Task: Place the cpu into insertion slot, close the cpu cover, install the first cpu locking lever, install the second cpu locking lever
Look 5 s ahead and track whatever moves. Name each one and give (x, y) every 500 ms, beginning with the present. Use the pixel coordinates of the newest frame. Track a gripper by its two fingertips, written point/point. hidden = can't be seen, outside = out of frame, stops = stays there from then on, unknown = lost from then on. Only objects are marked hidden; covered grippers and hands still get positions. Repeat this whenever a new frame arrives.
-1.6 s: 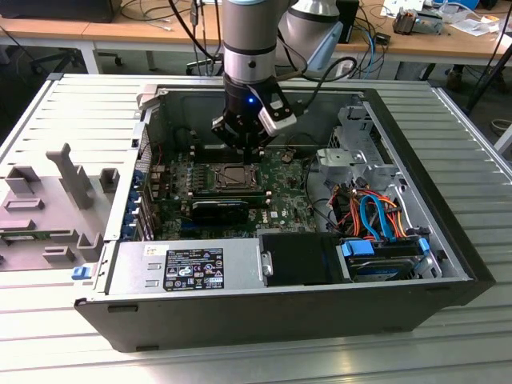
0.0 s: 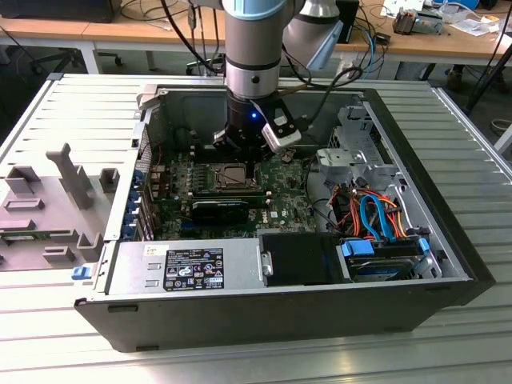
metal cpu locking lever: (238, 181) (238, 181) (238, 181) (238, 181) (238, 182) (235, 185) (234, 187) stops
gripper: (250, 176)/(249, 176) (250, 181)/(249, 181) (250, 185)/(249, 185) (250, 186)/(249, 186) (248, 187)/(247, 187) (245, 187)/(244, 187) (237, 188)/(236, 188) (227, 189)/(227, 189) (218, 189)/(218, 189) (213, 188)/(213, 188) (212, 190)/(212, 190)

